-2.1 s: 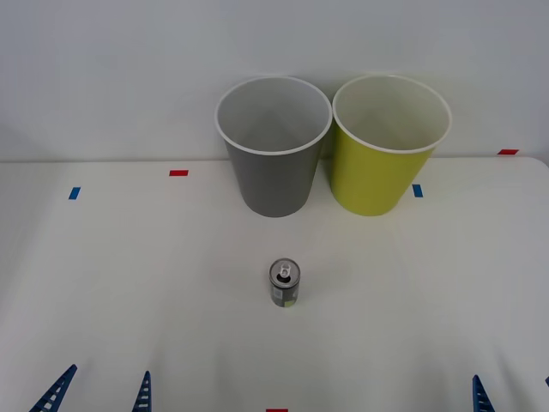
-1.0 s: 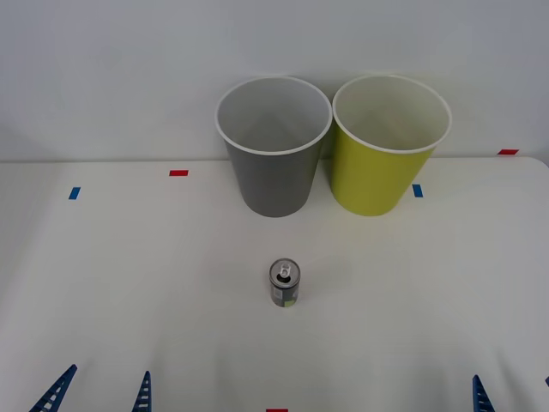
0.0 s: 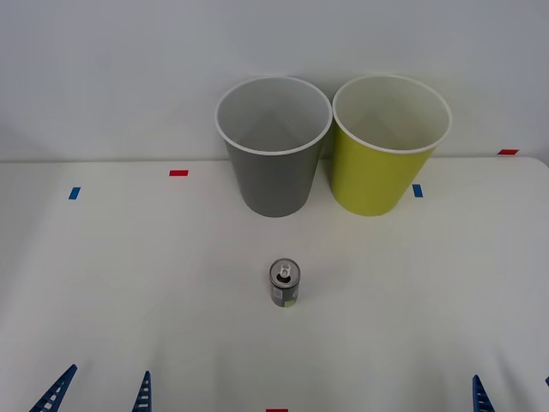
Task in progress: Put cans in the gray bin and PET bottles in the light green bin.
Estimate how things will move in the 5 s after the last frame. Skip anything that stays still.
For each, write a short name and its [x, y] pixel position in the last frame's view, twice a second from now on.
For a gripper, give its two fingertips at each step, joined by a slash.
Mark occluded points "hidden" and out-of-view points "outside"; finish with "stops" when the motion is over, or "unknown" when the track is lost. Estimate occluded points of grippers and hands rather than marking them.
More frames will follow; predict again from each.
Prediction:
robot's right gripper: [480, 379]/[546, 379] [480, 379]/[546, 379] [479, 379]/[545, 379] [450, 372]/[521, 370] [395, 376]/[457, 353] [354, 356]/[410, 326] [320, 320]/[372, 291] [300, 307]/[350, 276] [282, 304]/[329, 270] [267, 294]/[313, 261] [260, 291]/[306, 258]

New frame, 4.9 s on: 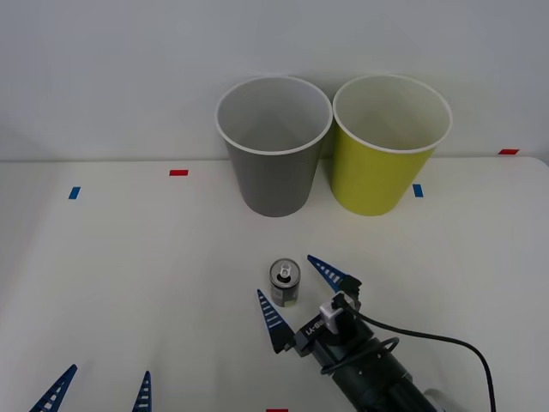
small black and silver drink can: [285, 282] [285, 282] [289, 279] [291, 279] [298, 261] [311, 246] [322, 227] [316, 177] [304, 116] [284, 72] [275, 59]
robot's right gripper: [260, 291]/[307, 258] [261, 287]/[306, 255] [272, 274]/[293, 259] [280, 267]/[284, 265] [284, 250]/[288, 248] [298, 230]/[303, 228] [309, 209]/[314, 207] [299, 164]/[304, 161] [287, 95]/[293, 93] [271, 44]/[276, 43] [257, 35]/[262, 34]

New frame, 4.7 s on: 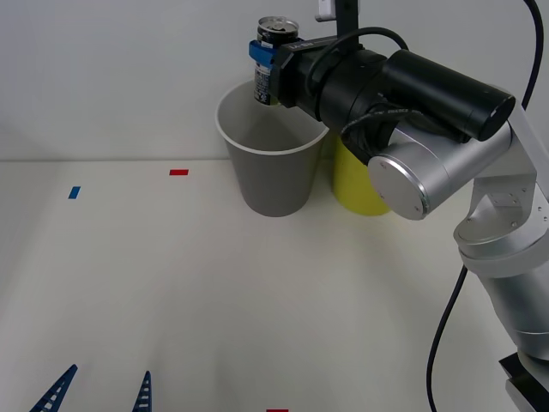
small black and silver drink can: [275, 61] [275, 57] [274, 58] [277, 135] hidden hidden hidden hidden hidden hidden hidden
robot's right gripper: [260, 38]/[266, 38] [259, 36]/[264, 35] [260, 38]/[265, 37] [238, 35]/[286, 25] [247, 37]/[309, 21] [305, 85]/[370, 63] [370, 146]/[437, 128] [387, 184]/[453, 176] [386, 200]/[448, 188] [399, 263]/[457, 253] [422, 320]/[484, 305]

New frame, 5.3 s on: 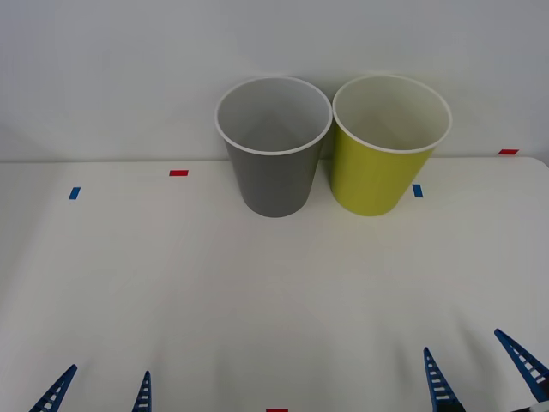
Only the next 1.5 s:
robot's right gripper: [430, 351]/[495, 333] [434, 375]/[501, 360] stops

